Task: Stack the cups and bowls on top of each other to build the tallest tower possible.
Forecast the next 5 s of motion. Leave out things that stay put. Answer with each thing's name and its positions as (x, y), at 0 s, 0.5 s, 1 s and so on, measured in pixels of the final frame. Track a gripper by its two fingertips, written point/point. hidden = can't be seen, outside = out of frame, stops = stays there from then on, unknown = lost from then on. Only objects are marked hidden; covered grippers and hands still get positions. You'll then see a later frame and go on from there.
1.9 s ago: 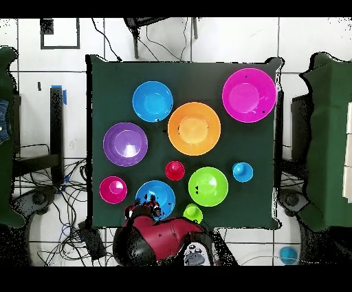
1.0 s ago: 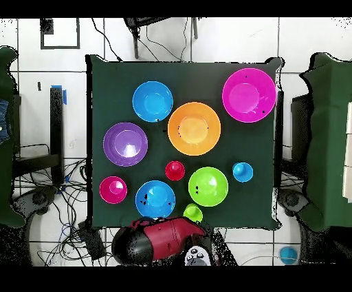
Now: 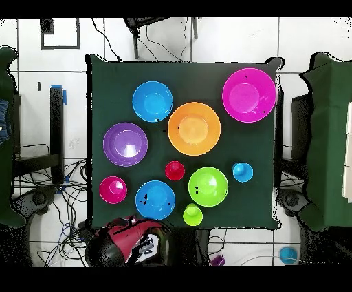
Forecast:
blue bowl: (156, 200) (155, 201) (165, 199) (171, 198) (175, 197) (177, 196) (174, 195) (173, 195) (173, 195) (173, 195) hidden
small red cup: (175, 171) (175, 171) (175, 171) (177, 169) (180, 168) stops
gripper: (124, 218)/(134, 215) (126, 214)/(136, 212) (137, 211)/(147, 210) (142, 206)/(152, 204) (144, 202)/(154, 201) (144, 200)/(155, 199) (141, 202)/(152, 201) (141, 204)/(152, 203) (143, 197)/(153, 196) (141, 179)/(152, 179) (140, 162)/(151, 161)

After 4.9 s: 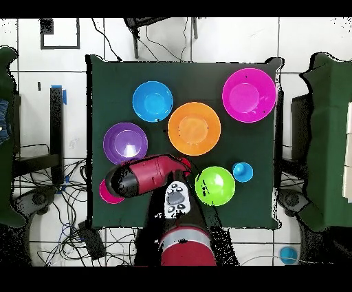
orange bowl: (194, 128) (194, 128) (194, 128) (194, 128) (194, 128) (194, 128) (194, 128) (189, 130) (183, 132) stops
gripper: (140, 163)/(151, 162) (136, 147)/(147, 145) (145, 138)/(156, 137) (153, 136)/(163, 135) (173, 132)/(184, 131) (182, 130)/(193, 130) (171, 129)/(182, 129) (152, 134)/(163, 133) (147, 137)/(157, 135) (146, 138)/(156, 136) (147, 140)/(157, 137)

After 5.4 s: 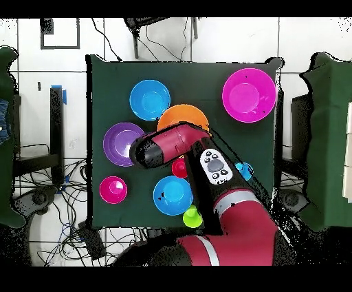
orange bowl: (183, 131) (183, 131) (184, 130) (186, 130) (188, 129) stops
gripper: (149, 139)/(159, 137) (153, 139)/(163, 137) (160, 141)/(170, 139) (165, 143)/(175, 140) (165, 144)/(175, 140) (170, 141)/(171, 141) (170, 141)/(171, 140) (165, 143)/(175, 140) stops

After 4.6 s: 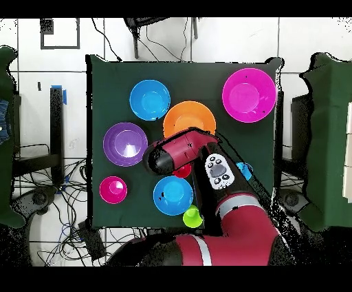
blue bowl: (150, 100) (150, 100) (150, 100) (150, 100) (149, 99) (144, 96) stops
orange bowl: (190, 128) (190, 128) (190, 127) (191, 127) (187, 126) (171, 128) (165, 130) (160, 136) (158, 142) (156, 145) (152, 146)
purple bowl: (125, 144) (125, 144) (125, 144) (125, 144) (125, 144) (125, 144) (124, 145) (122, 146) (121, 146) (119, 146) (117, 147)
gripper: (165, 144)/(175, 141) (165, 144)/(175, 141) (170, 140)/(171, 140) (170, 140)/(171, 140) (165, 137)/(166, 137) (148, 133)/(148, 133) (141, 136)/(141, 136) (138, 140)/(138, 140) (135, 144)/(135, 144) (134, 147)/(134, 147) (130, 147)/(130, 147)

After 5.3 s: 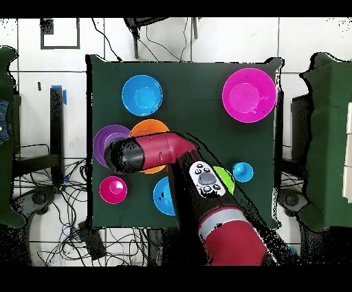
orange bowl: (150, 147) (149, 147) (147, 147) (143, 146) (130, 147) (115, 152) (112, 152) (124, 152) (141, 153) (152, 152) (157, 151)
purple bowl: (115, 147) (114, 147) (114, 147) (111, 147) (101, 148) (87, 150) hidden hidden hidden hidden hidden
gripper: (128, 147)/(128, 147) (128, 147)/(128, 147) (126, 147)/(126, 147) (121, 145)/(121, 145) (109, 147)/(109, 147) (91, 153)/(91, 153) (90, 154)/(90, 154) (102, 155)/(102, 155) (121, 155)/(121, 155) (131, 152)/(131, 152) (135, 148)/(135, 148)

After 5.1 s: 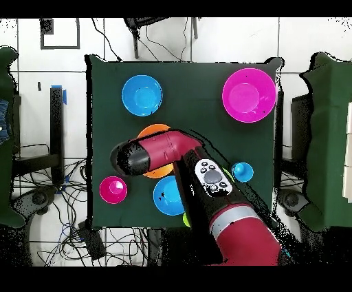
blue bowl: (142, 95) (142, 95) (142, 95) (142, 95) (142, 95) (140, 90) (138, 84) stops
orange bowl: (157, 151) (162, 149) (163, 143) (163, 134) (163, 130) (163, 123) (164, 113) (163, 104) (160, 103) (155, 103) (153, 104)
gripper: (139, 149)/(139, 149) (142, 146)/(142, 146) (142, 136)/(142, 136) (140, 131)/(140, 131) (141, 123)/(141, 123) (141, 113)/(141, 113) (138, 105)/(138, 105) (134, 102)/(134, 102) (130, 102)/(130, 102) stops

